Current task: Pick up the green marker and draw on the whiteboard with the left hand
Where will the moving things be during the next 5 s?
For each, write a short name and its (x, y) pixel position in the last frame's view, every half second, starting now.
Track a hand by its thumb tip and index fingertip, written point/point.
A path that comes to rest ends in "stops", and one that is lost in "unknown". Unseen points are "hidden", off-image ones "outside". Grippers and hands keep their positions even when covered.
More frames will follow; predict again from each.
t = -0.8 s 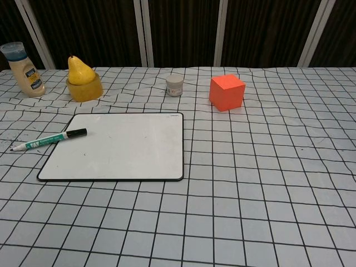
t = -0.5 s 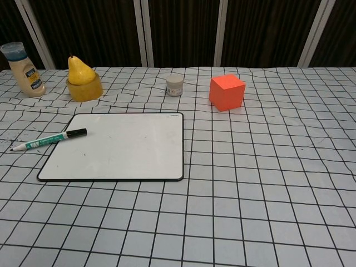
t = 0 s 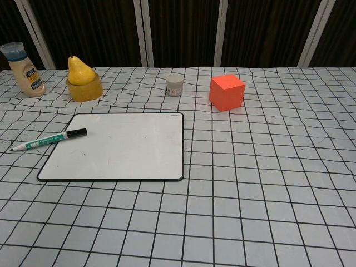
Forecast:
green marker with black cap: (49, 140) (49, 140) (49, 140) (49, 140) (49, 140) (50, 138) (65, 120) (114, 101) (149, 101) (159, 111) (158, 116)
left robot hand: outside outside (27, 128)/(31, 114) (39, 135)/(42, 124) (50, 142)/(51, 133) (51, 142)/(50, 133) (65, 126)/(63, 116) (112, 110)/(111, 99) (147, 111)/(145, 100) (157, 121)/(155, 111) (156, 126)/(154, 115)

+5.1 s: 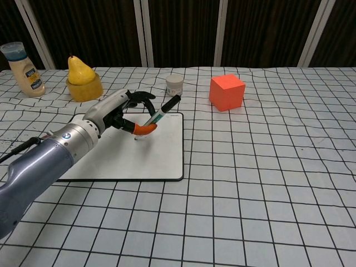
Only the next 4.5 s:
green marker with black cap: (158, 117) (131, 111) (119, 91) (141, 108) (147, 112) (149, 114) (143, 122) (126, 126) (89, 93) (45, 111)
left robot hand: (156, 126)/(154, 116) (129, 119)/(127, 109) (118, 100)/(115, 89) (140, 117)/(137, 106) (145, 121)/(143, 110) (147, 122)/(145, 112) (141, 129)/(139, 120) (125, 135)/(122, 125) (90, 102)/(87, 90) (41, 116)/(42, 106)

